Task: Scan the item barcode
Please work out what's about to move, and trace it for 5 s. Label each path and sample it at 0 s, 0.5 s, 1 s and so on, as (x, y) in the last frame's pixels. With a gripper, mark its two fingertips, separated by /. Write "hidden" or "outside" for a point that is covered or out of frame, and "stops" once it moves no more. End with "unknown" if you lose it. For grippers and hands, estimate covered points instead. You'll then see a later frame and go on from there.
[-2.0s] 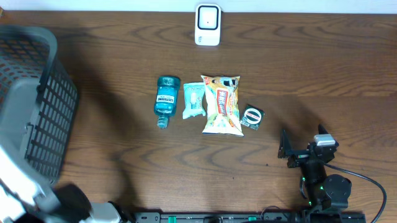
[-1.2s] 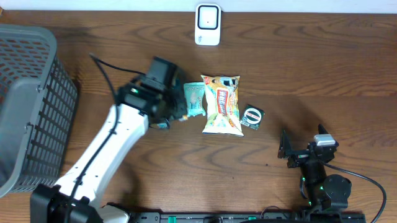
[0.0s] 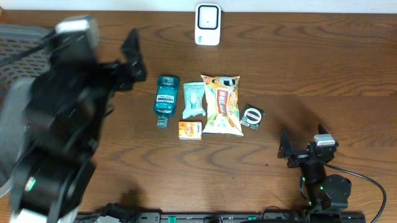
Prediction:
robot's left gripper: (86, 36)/(134, 33) outside/(48, 117) outside/(30, 203) outside/(54, 212) outside/(58, 217) stops
robot's right gripper: (283, 128)/(317, 124) (283, 128)/(317, 124) (283, 128)/(317, 124) (283, 128)/(317, 124) (283, 128)/(317, 124) (283, 128)/(317, 124) (278, 126)/(310, 112) (270, 83)/(297, 86) (236, 106)/(263, 117) (245, 109)/(260, 116) (249, 111)/(262, 116)

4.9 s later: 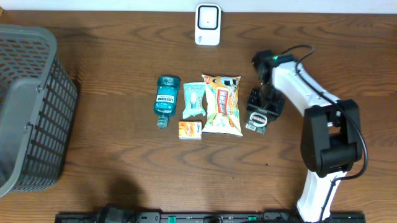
small dark green box with round label: (257, 121) (248, 109) (230, 68) hidden hidden hidden (375, 71) (379, 82) (380, 87) stops
robot's right gripper: (252, 116)/(265, 121) (244, 119)/(257, 125) (220, 54)/(232, 54) outside outside (234, 8)/(248, 7) (373, 40)/(389, 45) (375, 63)/outside (279, 50)/(310, 58) (208, 95)/(231, 88) (213, 112)/(226, 106)

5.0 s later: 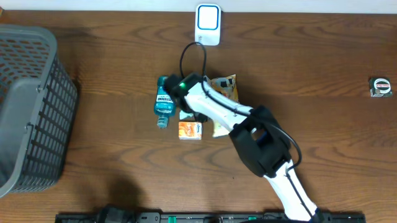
yellow snack bag: (225, 105) (228, 107) (214, 101) (205, 102) (211, 87) (204, 49) (190, 9) (189, 5) hidden (370, 72) (378, 78)
robot's right gripper: (215, 113)/(226, 107) (220, 115)/(221, 115) (212, 110)/(212, 110) (203, 107)/(203, 107) (212, 93)/(212, 93) (194, 64)/(194, 64) (190, 6)/(190, 6) (204, 13)/(204, 13) (314, 36)/(314, 36) (367, 66)/(394, 68) (262, 22)/(292, 23)

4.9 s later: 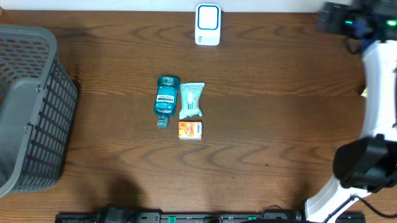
light teal wipes packet: (191, 100) (191, 100) (192, 102) (196, 97) (198, 94) (198, 94) (198, 94) (197, 94) (197, 94) (196, 96) hidden
robot's right gripper: (311, 12)/(345, 15) (184, 92)/(209, 82) (184, 109)/(204, 97) (207, 105)/(228, 93) (194, 103)/(208, 79) (201, 98)/(213, 75) (197, 99)/(209, 77) (191, 93)/(204, 72) (198, 107)/(214, 92) (187, 99)/(208, 80) (194, 100)/(204, 86)

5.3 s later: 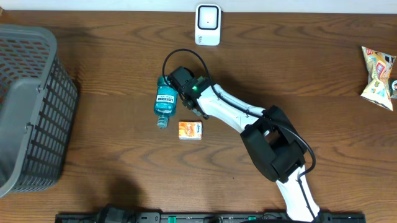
light teal wipes packet: hidden (199, 109) (176, 113) (182, 119) hidden hidden hidden (323, 62) (352, 80) stops
robot's right gripper: (206, 100)/(206, 99) (200, 117)/(200, 117) (175, 112)/(175, 112) (180, 130)/(180, 129) (203, 54)/(204, 53) (219, 22)/(219, 21) (230, 35)/(230, 35) (351, 74)/(353, 73) (312, 32)/(343, 40) (208, 95)/(230, 92) (185, 118)/(190, 115)

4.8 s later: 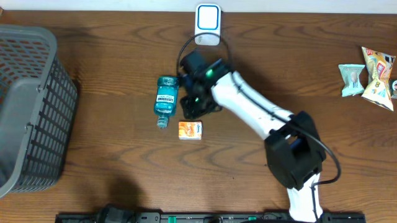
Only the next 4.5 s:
small orange box: (190, 130) (194, 144) (212, 164) (212, 164) hidden (214, 116) (210, 115) (212, 136) (215, 137) (213, 64)
robot's right gripper: (186, 116)/(194, 112) (181, 138)/(185, 134) (202, 126)/(203, 125) (196, 185)/(196, 185) (215, 157)/(215, 157) (223, 112)/(235, 113) (213, 114)/(216, 117) (216, 135)/(217, 136) (218, 135)/(218, 135) (216, 58)/(216, 58)

